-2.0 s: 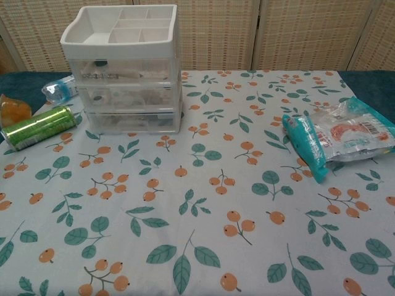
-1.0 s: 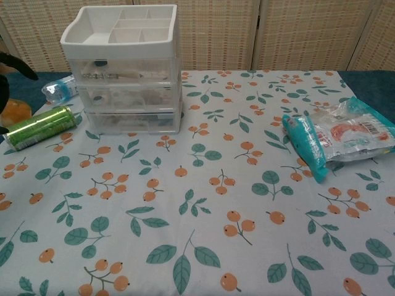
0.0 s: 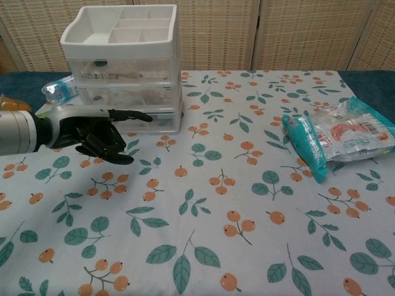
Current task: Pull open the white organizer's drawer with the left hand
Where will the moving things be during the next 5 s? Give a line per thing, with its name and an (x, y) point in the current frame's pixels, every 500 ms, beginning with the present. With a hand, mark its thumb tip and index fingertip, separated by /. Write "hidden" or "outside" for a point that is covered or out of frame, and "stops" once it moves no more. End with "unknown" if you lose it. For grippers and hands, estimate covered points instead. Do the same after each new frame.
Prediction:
clear plastic drawer: (128, 94) (128, 94) (128, 94) (129, 94) (130, 94) (131, 94) (132, 96) (133, 99) (132, 105) (131, 109) (131, 109)
five-fingered robot hand: (133, 160)/(152, 120) (138, 139)/(145, 111) (137, 133)/(139, 106) (142, 132)/(141, 106) (150, 132)/(146, 107) (151, 130)/(148, 107) (151, 129)/(151, 109) (149, 133)/(152, 112) (145, 139)/(152, 119) (139, 148)/(151, 124) (129, 149)/(149, 120)

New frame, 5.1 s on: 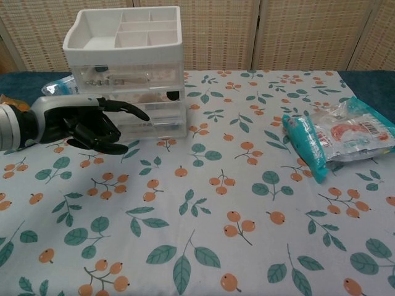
white plastic organizer: (128, 73) (128, 73) (128, 73) (131, 74) (139, 77) (141, 79) stops
clear plastic drawer: (131, 109) (131, 109) (132, 109) (135, 115) (139, 123) (138, 129) (136, 135) (136, 136) (132, 135) (128, 134) (128, 134)
small white ball: (131, 113) (131, 113) (131, 114) (132, 121) (133, 132) (134, 142) (135, 151) (135, 153) (131, 152) stops
five-fingered robot hand: (128, 149)/(149, 120) (114, 128)/(137, 90) (110, 136)/(133, 103) (113, 143)/(133, 122) (109, 157)/(135, 136) (102, 166)/(132, 144) (92, 166)/(134, 131) (104, 123)/(124, 102) (122, 125)/(139, 110) (124, 136)/(148, 122) (121, 139)/(148, 127)

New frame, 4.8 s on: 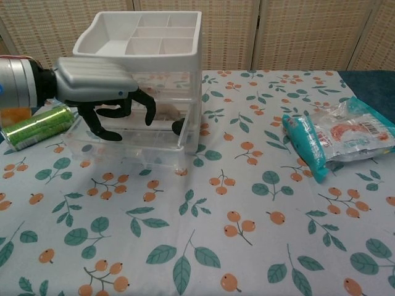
clear plastic drawer: (128, 134) (128, 134) (128, 134) (128, 136) (128, 139) (128, 138) (128, 140) (127, 146) (128, 143) (128, 138) (128, 135)
small white ball: (128, 150) (128, 150) (128, 150) (127, 151) (126, 154) (127, 154) (125, 156) (126, 161) (130, 157) (133, 140) (132, 128)
five-fingered robot hand: (122, 139)/(148, 125) (118, 139)/(147, 131) (113, 141)/(143, 136) (113, 145)/(141, 142) (118, 152)/(139, 149) (118, 150)/(135, 149) (117, 154)/(132, 152) (118, 160)/(132, 156) (123, 157)/(135, 151) (126, 141)/(137, 133) (124, 130)/(135, 119)

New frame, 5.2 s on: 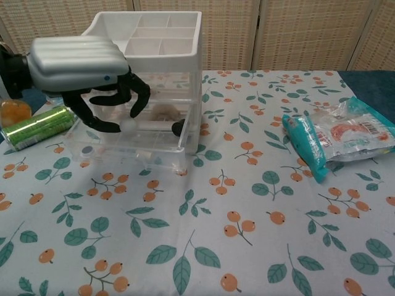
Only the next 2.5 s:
small white ball: (128, 126) (104, 154) (122, 202) (121, 220) stops
five-fingered robot hand: (120, 129)/(132, 117) (95, 154)/(109, 145) (104, 186)/(123, 179) (115, 180)/(147, 170) (91, 119)/(119, 93) (0, 83)/(20, 52)

